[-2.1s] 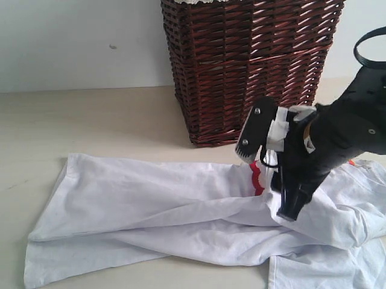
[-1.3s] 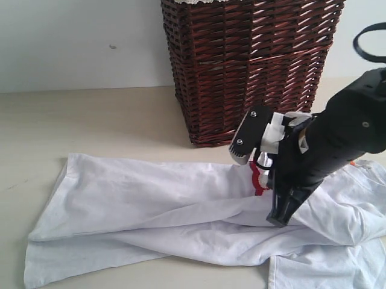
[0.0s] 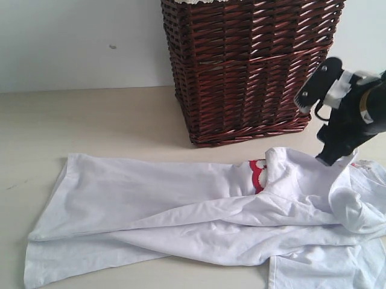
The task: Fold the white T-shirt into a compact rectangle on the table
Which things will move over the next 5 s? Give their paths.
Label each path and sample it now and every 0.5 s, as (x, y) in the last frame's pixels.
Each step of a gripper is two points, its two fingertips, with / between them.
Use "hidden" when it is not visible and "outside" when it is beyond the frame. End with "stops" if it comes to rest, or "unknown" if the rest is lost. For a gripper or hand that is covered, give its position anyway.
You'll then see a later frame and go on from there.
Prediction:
white T-shirt: (211, 217) (211, 217) (211, 217) (211, 217) (211, 217) (193, 208) stops
robot's right gripper: (319, 135)/(341, 108) (336, 268)/(329, 237) outside/(329, 288) outside outside (307, 177)/(307, 176) (299, 166)/(303, 155) (300, 136)/(317, 121) (300, 213)/(303, 200) (290, 158)/(296, 149) (315, 210)/(316, 203)

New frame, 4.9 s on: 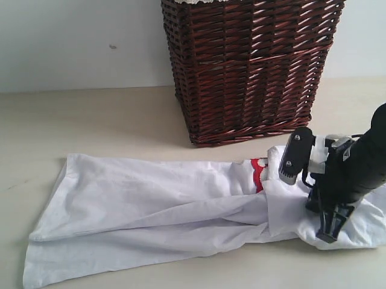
robot's right gripper: (308, 209)/(310, 201) (346, 155)/(348, 149) (345, 158)/(345, 158) (346, 226)/(331, 194) (327, 190)/(326, 189) (331, 169)/(331, 168) (316, 153)/(322, 148) (344, 135)/(358, 127) (337, 119)/(341, 117) (329, 127)/(329, 127) (294, 145)/(294, 145)

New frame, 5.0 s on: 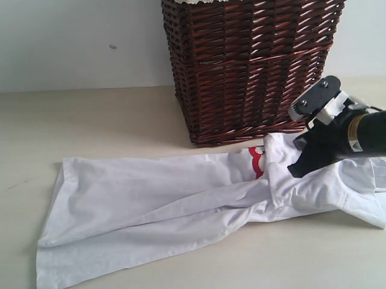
white T-shirt: (196, 202) (205, 203) (210, 207) stops
robot's right gripper: (294, 145)/(294, 145) (311, 181)/(311, 180) (229, 141)/(229, 141) (206, 162)/(206, 162) (215, 171)/(215, 171) (195, 184)/(195, 184) (200, 198)/(201, 197) (209, 200)/(209, 199) (205, 198)/(205, 197) (188, 212)/(188, 212) (184, 184)/(184, 183)

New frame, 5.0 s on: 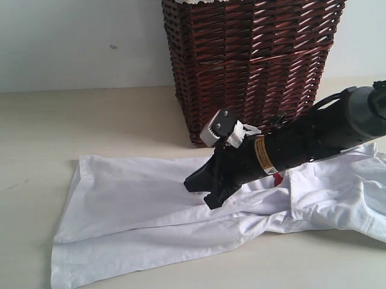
robot's right gripper: (184, 184)/(184, 183) (179, 201)/(180, 200) (179, 203)/(179, 203) outside (314, 143)/(314, 143) (231, 164)/(231, 164) (168, 180)/(168, 179) (176, 194)/(176, 194) (178, 219)/(178, 219) (188, 115)/(188, 115) (358, 149)/(359, 149)

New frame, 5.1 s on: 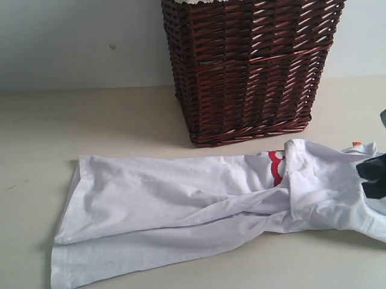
white T-shirt: (210, 207) (210, 207) (210, 207) (211, 207) (212, 207) (212, 207) (212, 207) (212, 207) (215, 206) (237, 206) (270, 206)
robot's right gripper: (352, 171)/(360, 167) (331, 180)/(380, 177) (355, 178)/outside (357, 193)/outside (365, 194)/(369, 195) (358, 178)/outside (358, 188)/outside (351, 183)/(379, 187) (366, 176)/(369, 177) outside outside

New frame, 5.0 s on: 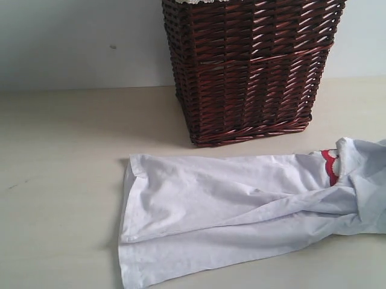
white T-shirt: (270, 206) (264, 190) (269, 202) (280, 202) (257, 201) (215, 206) (198, 209) (219, 211) (256, 210) (264, 210) (265, 210)
robot's right gripper: outside outside outside outside (283, 124)/(286, 123) (237, 134)/(240, 134) (176, 157)/(204, 140) (232, 170)/(234, 167) (297, 182)/(297, 182) (267, 124)/(283, 111) (210, 213)/(233, 191)

